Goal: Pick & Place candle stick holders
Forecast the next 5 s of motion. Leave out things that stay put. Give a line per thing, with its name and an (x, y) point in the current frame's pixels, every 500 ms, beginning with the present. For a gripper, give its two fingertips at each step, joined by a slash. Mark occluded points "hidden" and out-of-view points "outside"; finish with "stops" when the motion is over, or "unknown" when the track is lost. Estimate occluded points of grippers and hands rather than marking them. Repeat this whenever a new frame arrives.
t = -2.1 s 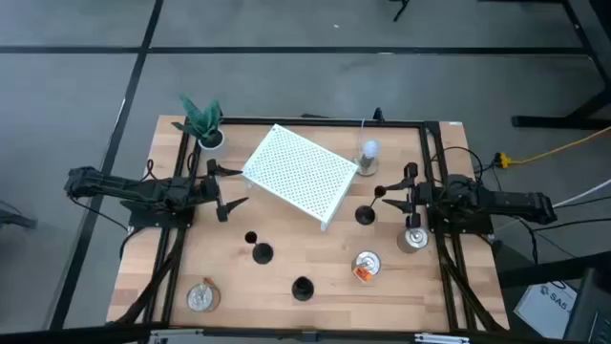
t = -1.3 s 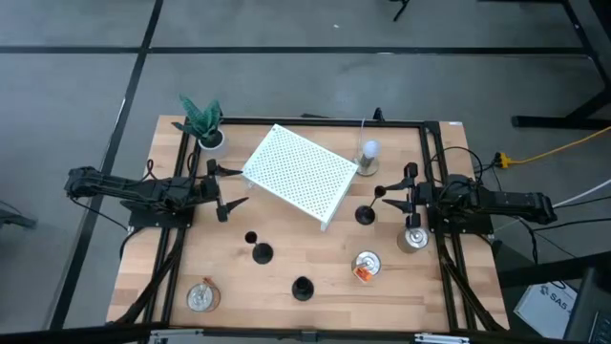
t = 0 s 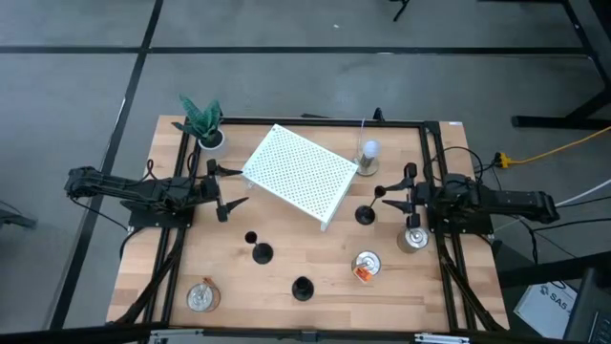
black candlestick holder: (369, 206) (369, 206) (373, 216) (372, 211) (370, 207) (369, 206) (369, 206) (370, 205) (371, 199) (372, 192) (370, 192)
robot's right gripper: (382, 201)/(382, 190) (377, 202)/(376, 191) (381, 231)/(376, 221) (378, 225)/(374, 215) (372, 214)/(370, 204) (374, 207)/(373, 200) (370, 205)/(370, 201) (369, 204)/(369, 203) (371, 198)/(371, 197) (375, 189)/(375, 188) (375, 189)/(375, 188)

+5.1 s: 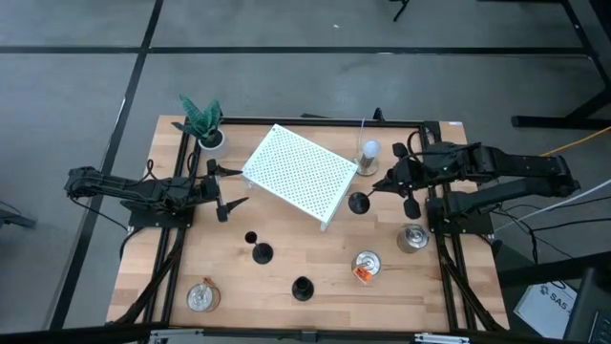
black candlestick holder: (369, 192) (355, 189) (336, 171) (322, 143) (311, 133) (293, 126) (286, 122) (286, 123) stops
robot's right gripper: (372, 189)/(372, 188) (357, 187)/(356, 186) (336, 168)/(335, 167) (320, 139)/(320, 138) (312, 128)/(312, 127) (291, 117)/(291, 116) (280, 113)/(280, 112) (281, 114)/(282, 114) stops

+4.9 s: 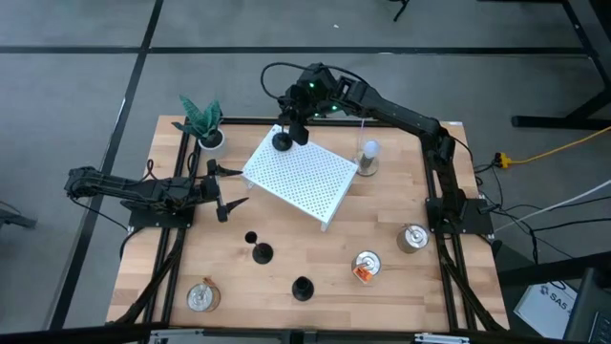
robot's right gripper: (279, 119)/(279, 118) (277, 119)/(277, 118) (276, 122)/(278, 112) (286, 127)/(288, 113) (300, 132)/(301, 118) (312, 141)/(313, 127) (319, 153)/(318, 139) (319, 155)/(318, 141) (314, 168)/(312, 153) (311, 178)/(309, 162) (316, 181)/(315, 164)

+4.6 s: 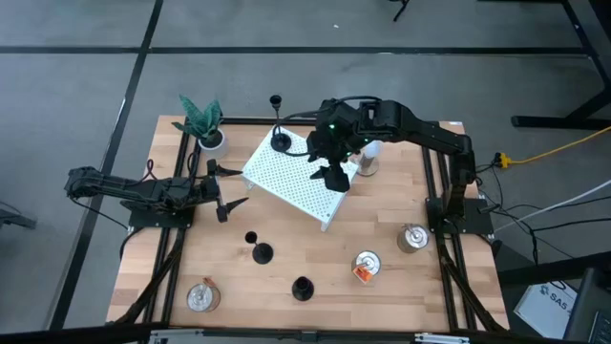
black candlestick holder: (303, 288) (303, 288) (303, 288) (303, 288) (303, 288) (303, 288) (303, 288) (303, 288) (302, 285) (303, 280) (301, 254)
robot's right gripper: (311, 179)/(309, 163) (317, 183)/(317, 165) (325, 206)/(324, 189) (331, 222)/(328, 204) (338, 248)/(333, 231) (329, 266)/(324, 249) (311, 291)/(305, 274) (301, 293)/(297, 280) (300, 289)/(299, 287) (302, 283)/(302, 282) (304, 264)/(304, 263)

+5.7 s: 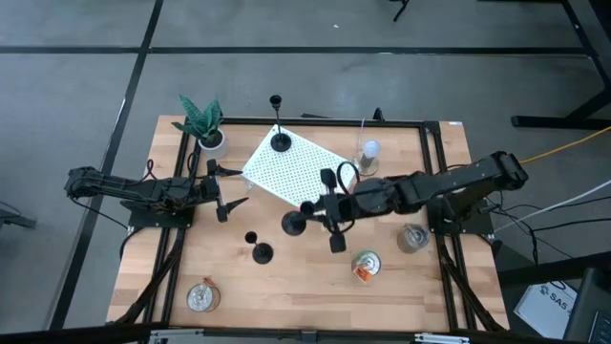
black candlestick holder: (298, 218) (297, 183) (304, 151) (307, 142) stops
robot's right gripper: (297, 216)/(297, 215) (295, 178)/(295, 177) (301, 146)/(301, 145) (304, 134)/(304, 134) (306, 135)/(307, 134) (307, 138)/(309, 131) (321, 148)/(325, 134) (327, 171)/(331, 156) (329, 209)/(331, 193) (328, 245)/(327, 227) (319, 268)/(316, 249)

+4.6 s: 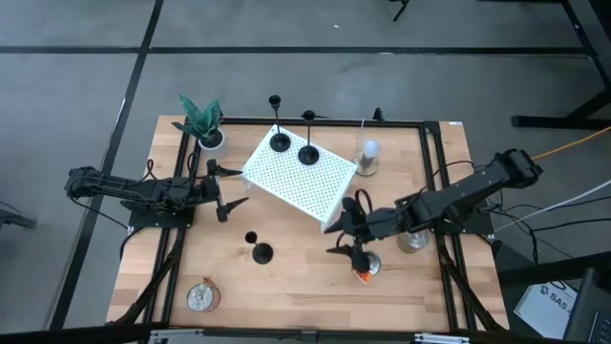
black candlestick holder: (259, 247) (259, 247) (259, 247) (259, 247) (259, 247) (259, 247) (259, 248) (258, 251) (260, 256) (278, 249) (297, 241)
robot's right gripper: (327, 251)/(325, 233) (317, 270)/(314, 252) (311, 279)/(307, 260) (296, 289)/(291, 269) (271, 280)/(270, 260) (260, 256)/(261, 238) (253, 249)/(254, 233) (253, 248)/(253, 247) (252, 253)/(252, 253) (266, 254)/(266, 253) (292, 238)/(292, 238)

